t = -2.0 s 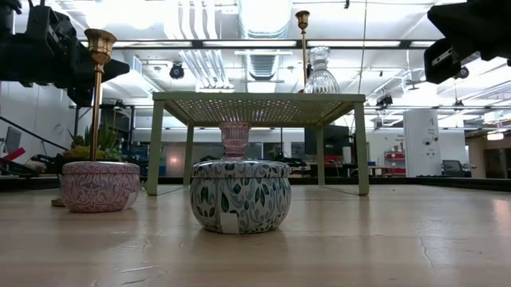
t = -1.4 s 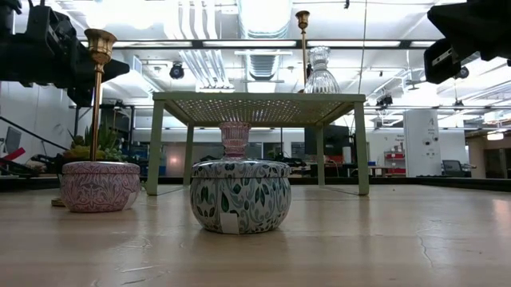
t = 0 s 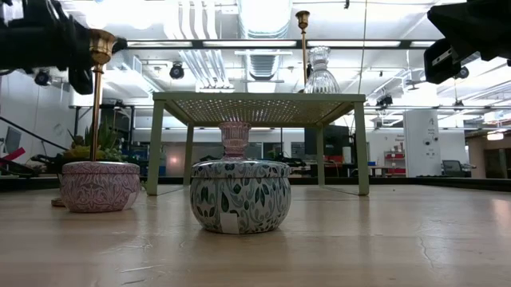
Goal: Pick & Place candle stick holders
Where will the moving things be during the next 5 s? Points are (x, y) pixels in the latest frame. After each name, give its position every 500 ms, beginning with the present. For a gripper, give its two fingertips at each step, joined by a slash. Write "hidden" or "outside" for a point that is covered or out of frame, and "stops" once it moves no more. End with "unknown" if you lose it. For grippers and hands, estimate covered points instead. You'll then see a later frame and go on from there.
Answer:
tall brass candlestick: (93, 120) (93, 120) (93, 120) (93, 120) (93, 120) (94, 120) (128, 128) (171, 166) (184, 187) stops
robot's left gripper: (127, 48)/(127, 48) (91, 55)/(91, 55) (73, 101)/(69, 98) (98, 116)/(82, 104) (106, 100)/(90, 87) (109, 89)/(98, 78) (106, 75)/(105, 74) (97, 49)/(93, 45) (130, 53)/(104, 35) (174, 89)/(149, 82) (212, 146)/(187, 158)

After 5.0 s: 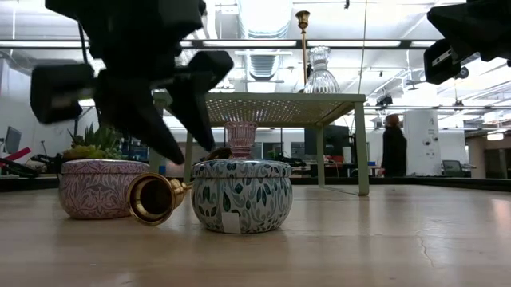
tall brass candlestick: (182, 187) (177, 187) (180, 189) (186, 128) (192, 66) (200, 22) (228, 24) (250, 53) (259, 68) (260, 74) (259, 73)
green leaf-patterned tin: (242, 197) (242, 197) (269, 196) (292, 197) (315, 197) stops
robot's left gripper: (212, 146)/(187, 158) (217, 183)/(190, 201) (206, 199)/(195, 206) (205, 196)/(202, 197) (225, 65)/(223, 65) outside outside (260, 33)/(261, 32) (267, 56)/(268, 56) (268, 64)/(269, 63) (267, 82)/(270, 78)

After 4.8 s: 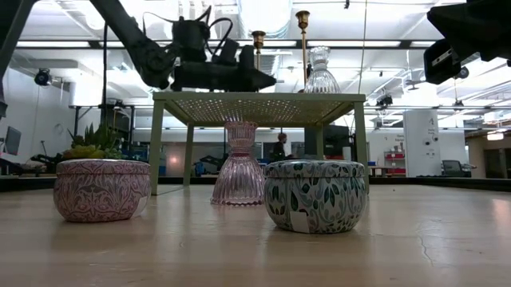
robot's left gripper: (269, 77)/(271, 75) (254, 83)/(260, 77) (204, 58)/(200, 49) (95, 34)/(63, 13) outside outside outside outside outside outside outside

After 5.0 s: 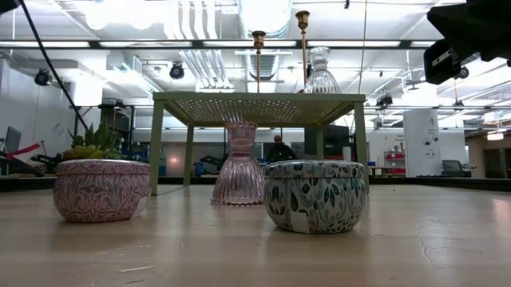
robot's left gripper: outside outside outside outside outside outside outside outside outside outside (193, 31)/(193, 31)

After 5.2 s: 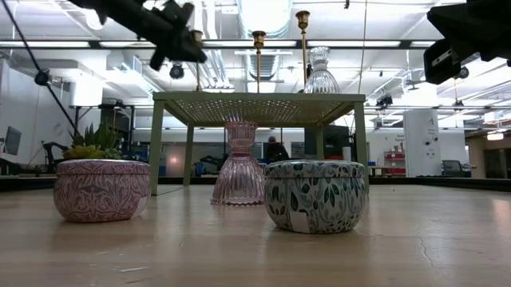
short brass candlestick: (198, 68) (211, 78) (215, 80) stops
robot's left gripper: (202, 54)/(204, 52) (217, 72)/(219, 71) (222, 73)/(223, 72) (216, 83)/(220, 80) (196, 82)/(200, 75) (171, 45)/(165, 30) outside (122, 40)/(100, 14) (140, 112)/(108, 88) (134, 179)/(89, 179) (139, 190)/(94, 199)

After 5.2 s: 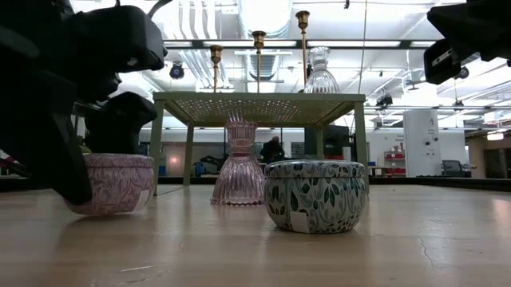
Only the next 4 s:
pink patterned tin: (108, 184) (172, 115) (227, 63) (246, 78) (254, 84) (255, 88) (258, 92) stops
robot's left gripper: (140, 187)/(97, 194) (164, 117)/(129, 105) (233, 72)/(238, 60) (244, 91)/(257, 81) (248, 90)/(262, 81) (249, 93)/(263, 84) (250, 101)/(266, 92) (242, 85)/(255, 73) (215, 59)/(211, 30)

